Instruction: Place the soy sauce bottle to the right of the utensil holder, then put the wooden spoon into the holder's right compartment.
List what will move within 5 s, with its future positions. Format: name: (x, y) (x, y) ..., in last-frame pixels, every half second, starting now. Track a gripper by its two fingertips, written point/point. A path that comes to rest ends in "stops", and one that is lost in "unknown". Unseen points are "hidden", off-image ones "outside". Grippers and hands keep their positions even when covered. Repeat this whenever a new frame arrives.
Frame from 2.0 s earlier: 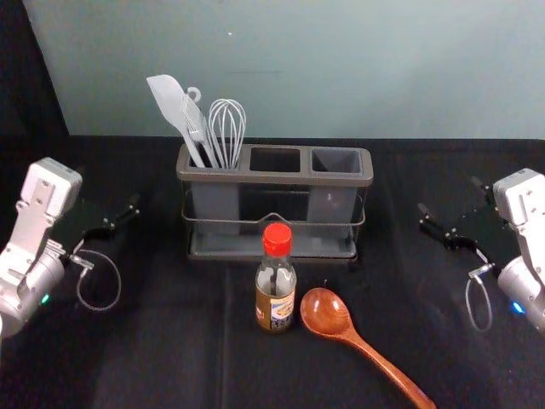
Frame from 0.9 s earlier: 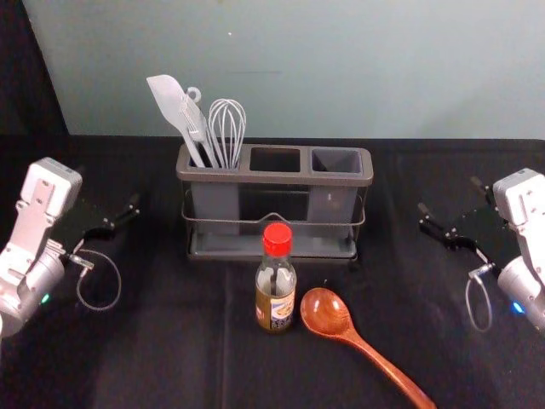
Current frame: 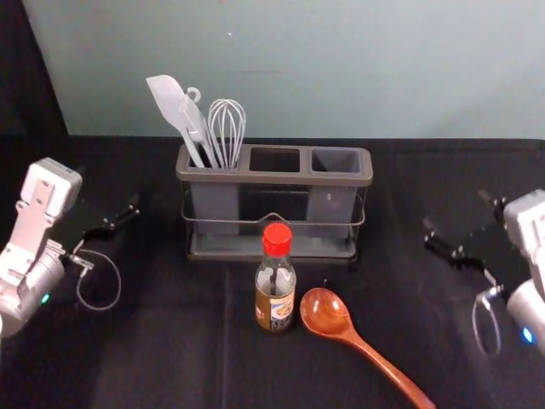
soy sauce bottle with red cap: (276, 280) (276, 280) (276, 280) (276, 280) (276, 280) (276, 280) (277, 278) (282, 259) (344, 256) (420, 251) (432, 209)
robot's right gripper: (431, 224)/(483, 197) (403, 265)/(458, 235) (344, 282)/(397, 247) (279, 281)/(328, 241) (250, 253)/(299, 216) (253, 244)/(294, 214) (259, 238)/(278, 224) (271, 214)/(291, 200) (346, 210)/(367, 198) (427, 208)/(447, 197) (434, 162)/(455, 152)

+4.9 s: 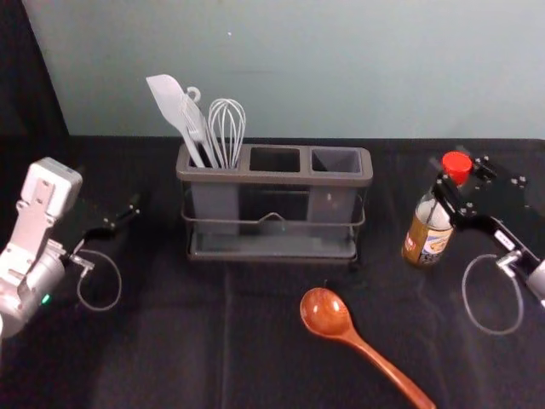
soy sauce bottle with red cap: (435, 211) (412, 198) (401, 199) (398, 200) (395, 202) (389, 204) (386, 203) stops
robot's right gripper: (436, 165)/(457, 155) (410, 153)/(430, 144) (404, 156)/(423, 148) (403, 157)/(421, 150) (400, 159)/(418, 152) (393, 161)/(418, 151) (394, 149)/(442, 129) (386, 189)/(436, 163) (384, 206)/(435, 177) (383, 207)/(434, 178) (361, 246)/(409, 213)

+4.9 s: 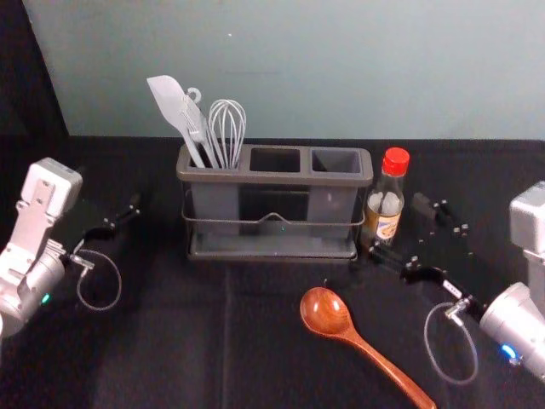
wooden spoon: (358, 342) (358, 342) (358, 342) (358, 342) (358, 342) (357, 342) (357, 341) (358, 339) (359, 337) (381, 285) (418, 200)
robot's right gripper: (369, 232)/(419, 200) (331, 290)/(374, 257) (308, 308)/(349, 276) (306, 328)/(345, 294) (303, 328)/(342, 292) (304, 331)/(342, 294) (306, 329)/(345, 293) (306, 331)/(344, 295) (308, 330)/(340, 299) (318, 274)/(355, 243) (370, 160)/(421, 133)

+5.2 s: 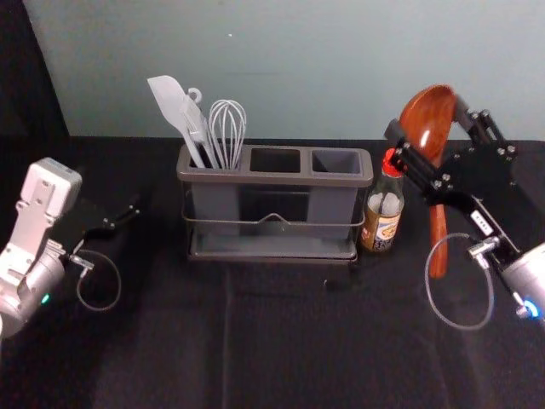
wooden spoon: (433, 166) (441, 161) (439, 162) (400, 115) (361, 65) (344, 66) (340, 103) (336, 140) (331, 159) (326, 164) (324, 166)
robot's right gripper: (397, 128)/(453, 104) (407, 121)/(464, 99) (404, 122)/(461, 100) (355, 76)/(407, 49) (324, 29)/(373, 3) (309, 33)/(355, 9) (308, 78)/(351, 54) (310, 111)/(351, 87) (306, 123)/(346, 98) (308, 106)/(358, 76) (374, 14)/outside

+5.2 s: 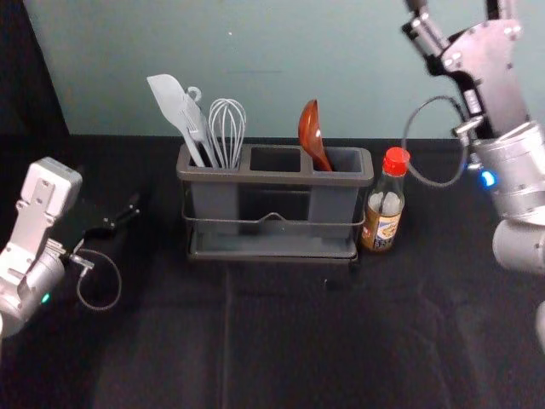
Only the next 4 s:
robot's right gripper: outside (463, 19)/outside (448, 98)/(505, 83) (430, 155)/(482, 140) (427, 174)/(479, 160) stops

